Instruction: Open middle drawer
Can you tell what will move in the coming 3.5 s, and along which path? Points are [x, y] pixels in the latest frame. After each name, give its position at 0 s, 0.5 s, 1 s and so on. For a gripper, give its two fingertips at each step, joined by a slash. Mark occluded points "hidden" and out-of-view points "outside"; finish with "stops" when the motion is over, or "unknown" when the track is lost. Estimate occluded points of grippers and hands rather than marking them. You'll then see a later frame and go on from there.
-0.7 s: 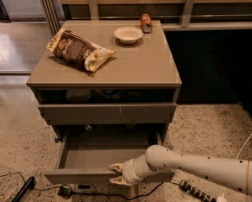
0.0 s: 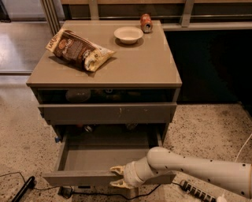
gray drawer: [110, 154] [110, 156] [110, 158] [110, 160] [110, 161] stops
robot gripper: [110, 170]/[110, 183] [111, 172]/[111, 186] [111, 174]/[111, 189] [111, 176]/[112, 191] [111, 178]/[112, 193] [111, 180]/[113, 195] [111, 179]/[115, 198] [111, 179]/[117, 200]

